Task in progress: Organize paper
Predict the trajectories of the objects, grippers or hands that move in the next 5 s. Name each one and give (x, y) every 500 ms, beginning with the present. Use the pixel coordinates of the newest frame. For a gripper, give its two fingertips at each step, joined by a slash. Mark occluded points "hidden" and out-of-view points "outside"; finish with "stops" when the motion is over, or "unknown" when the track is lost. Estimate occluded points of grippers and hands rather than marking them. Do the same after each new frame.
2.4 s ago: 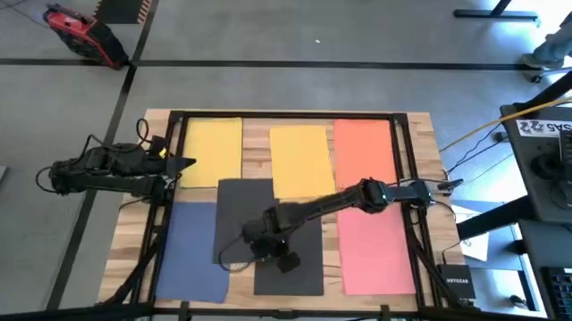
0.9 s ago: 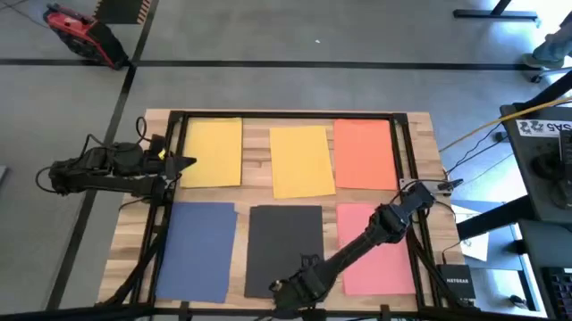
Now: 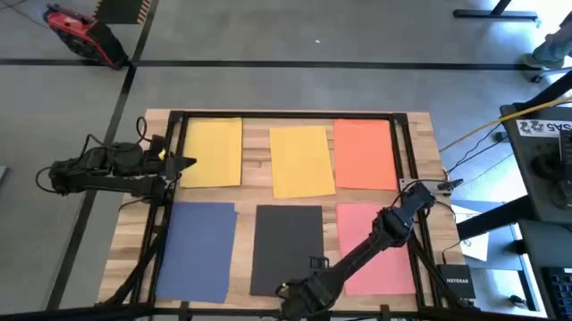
right gripper: (302, 292)/(306, 292) (304, 293)/(308, 293) (306, 293)/(309, 293) (306, 293)/(310, 293) (300, 281)/(305, 281) (269, 220)/(277, 221) (258, 180)/(267, 183) (274, 172)/(284, 176) (290, 164)/(300, 169) stops

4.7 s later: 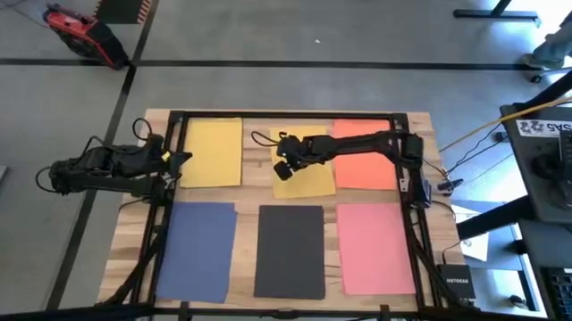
right gripper: (291, 164)/(300, 168) (291, 160)/(300, 164) (291, 156)/(299, 160) (292, 155)/(301, 159) (296, 156)/(304, 159) (297, 156)/(306, 159) (296, 153)/(305, 156) (286, 148)/(296, 152) (261, 161)/(272, 162) (242, 183)/(253, 183) (240, 184)/(249, 184)

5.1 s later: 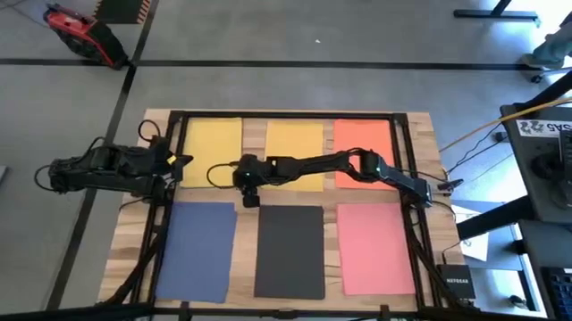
yellow paper sheet: (212, 152) (212, 153) (213, 153) (232, 154) (252, 154) (265, 154) (268, 153) (274, 153) (290, 155) (303, 157) (306, 161)
right gripper: (240, 185)/(248, 184) (240, 185)/(246, 184) (240, 185)/(244, 185) (256, 176)/(259, 175) (271, 166)/(275, 166) (282, 159)/(285, 160) (285, 159)/(288, 160) (289, 160)/(293, 162) (301, 166)/(305, 167) (310, 172)/(314, 174) (306, 183)/(310, 184)

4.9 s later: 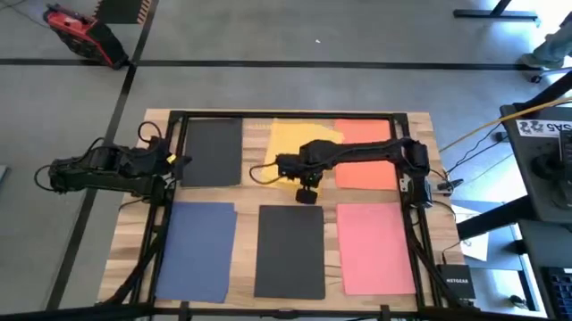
left gripper: (192, 158)/(192, 160) (192, 158)/(192, 160) (192, 158)/(192, 160) (192, 158)/(192, 160) (192, 158)/(192, 160) (198, 161)/(198, 164) (216, 160)/(216, 163) (241, 146)/(239, 154) (252, 131)/(251, 148) (254, 125)/(253, 144) (255, 126)/(254, 143)
right gripper: (306, 181)/(309, 182) (309, 192)/(313, 192) (307, 196)/(311, 196) (305, 197)/(309, 197) (301, 196)/(306, 197) (298, 187)/(305, 192) (305, 171)/(312, 179) (323, 151)/(329, 162) (333, 144)/(341, 154) (329, 144)/(337, 152) (326, 139)/(334, 148)

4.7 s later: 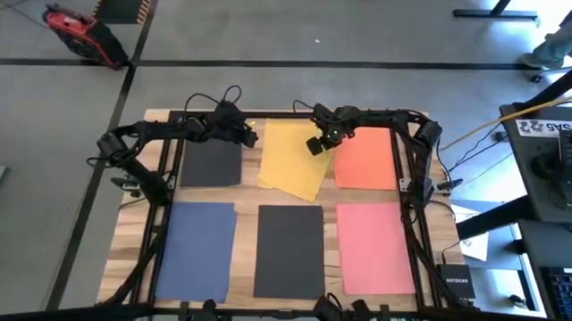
left gripper: (254, 124)/(253, 143) (256, 127)/(255, 144) (261, 126)/(259, 143) (263, 128)/(261, 144) (264, 128)/(262, 144) (264, 128)/(262, 144) (264, 128)/(262, 144) (264, 128)/(262, 144) (261, 130)/(257, 146) (258, 137)/(251, 152) (258, 154)/(250, 165)
right gripper: (325, 143)/(333, 151) (326, 137)/(334, 146) (325, 141)/(333, 149) (323, 141)/(331, 149) (320, 138)/(328, 146) (322, 135)/(330, 143) (321, 137)/(329, 145) (319, 131)/(327, 139) (320, 131)/(329, 138) (323, 138)/(332, 145) (322, 161)/(331, 166)

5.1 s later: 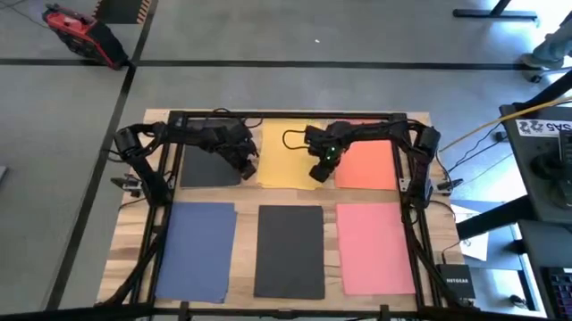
black paper sheet: (212, 152) (212, 152) (212, 152) (212, 152) (212, 152) (212, 152) (212, 152) (211, 152) (211, 152) (225, 176) (243, 211)
left gripper: (257, 157)/(249, 168) (261, 162)/(254, 171) (261, 162)/(254, 171) (259, 147)/(251, 158) (248, 130)/(243, 146) (248, 157)/(241, 168) (247, 184)/(240, 189) (248, 186)/(242, 191) (250, 188)/(245, 193) (253, 188)/(248, 192) (254, 223)/(250, 226)
right gripper: (322, 165)/(331, 170) (318, 166)/(327, 171) (318, 166)/(327, 171) (320, 158)/(329, 164) (321, 141)/(330, 148) (316, 143)/(326, 149) (312, 144)/(322, 150) (312, 144)/(322, 150) (312, 144)/(322, 150) (313, 143)/(323, 147) (325, 128)/(335, 134)

